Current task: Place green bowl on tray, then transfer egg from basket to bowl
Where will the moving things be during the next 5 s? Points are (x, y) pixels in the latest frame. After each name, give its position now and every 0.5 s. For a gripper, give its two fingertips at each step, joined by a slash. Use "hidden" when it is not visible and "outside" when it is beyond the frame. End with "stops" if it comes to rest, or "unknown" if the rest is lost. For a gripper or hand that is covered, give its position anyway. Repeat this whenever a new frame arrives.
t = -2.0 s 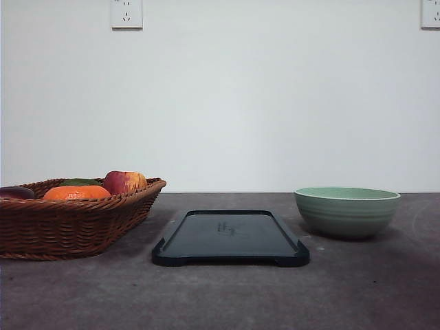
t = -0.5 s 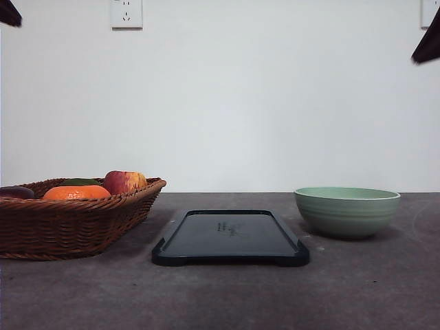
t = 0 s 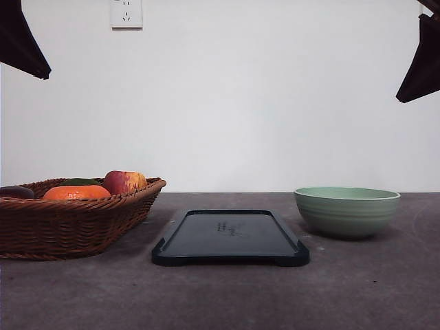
green bowl: (347, 212) (347, 212) (347, 212) (347, 212) (346, 201) (337, 165) (263, 138) (227, 185) (227, 206) stops
robot's left gripper: (46, 72)/(53, 67) (40, 77)/(61, 62) (40, 77)/(61, 62) (41, 76)/(61, 62) (45, 71)/(65, 56) (45, 71)/(65, 56) (45, 71)/(65, 56) (45, 71)/(65, 56) stops
robot's right gripper: (394, 101)/(396, 103) (394, 97)/(411, 104) (391, 118)/(409, 123) (386, 175)/(404, 180) (392, 212)/(393, 213) (375, 168)/(375, 168) (280, 134)/(280, 134) (260, 190)/(260, 190) (253, 200)/(263, 202) (254, 155)/(264, 158) (272, 137)/(282, 139)

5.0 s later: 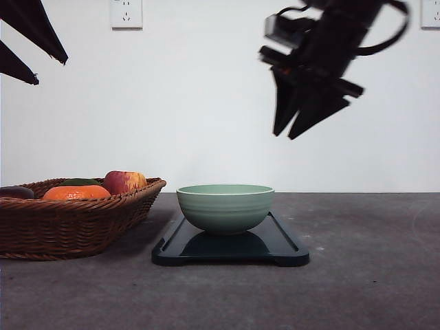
brown egg: hidden hidden hidden hidden hidden hidden hidden hidden hidden (173, 112) (217, 148)
robot's left gripper: (43, 74)/(63, 59) (43, 74)/(63, 59) (50, 79)/(75, 69) (71, 164)/(95, 161) (77, 203)/(104, 201) (74, 208)/(103, 206) (70, 226)/(98, 225) (76, 225)/(88, 225) (89, 167)/(101, 166) (187, 120)/(197, 116) (231, 154)/(241, 151)
robot's right gripper: (272, 137)/(282, 139) (347, 150)/(359, 154) (363, 130)/(376, 135) stops

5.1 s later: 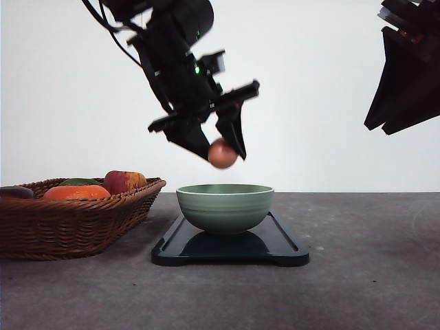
brown egg: (223, 153) (224, 190) (224, 199) (223, 200) hidden hidden hidden hidden hidden hidden hidden
robot's left gripper: (232, 164)/(242, 162) (235, 202)/(246, 200) (235, 215)/(247, 213) (234, 212)/(246, 212) (232, 212)/(253, 212) (205, 153)/(225, 150) (152, 120)/(174, 112) (39, 100)/(64, 89) (37, 91)/(37, 91) (29, 80)/(29, 80) outside
robot's right gripper: (362, 129)/(375, 133) (362, 129)/(375, 133) (362, 129)/(375, 133) (362, 129)/(375, 133) (362, 129)/(375, 133) (362, 129)/(375, 133) (362, 129)/(375, 133) (362, 129)/(375, 133) (366, 132)/(367, 132) stops

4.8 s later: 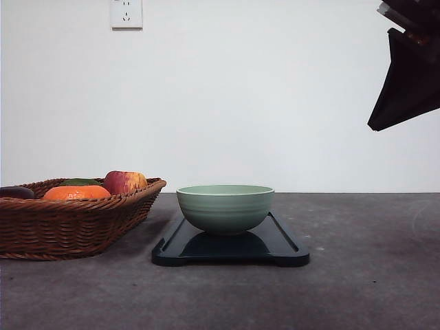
robot's right gripper: (364, 129)/(365, 129) (364, 129)/(365, 129) (364, 129)/(365, 129) (364, 129)/(365, 129) (439, 90)/outside outside outside stops

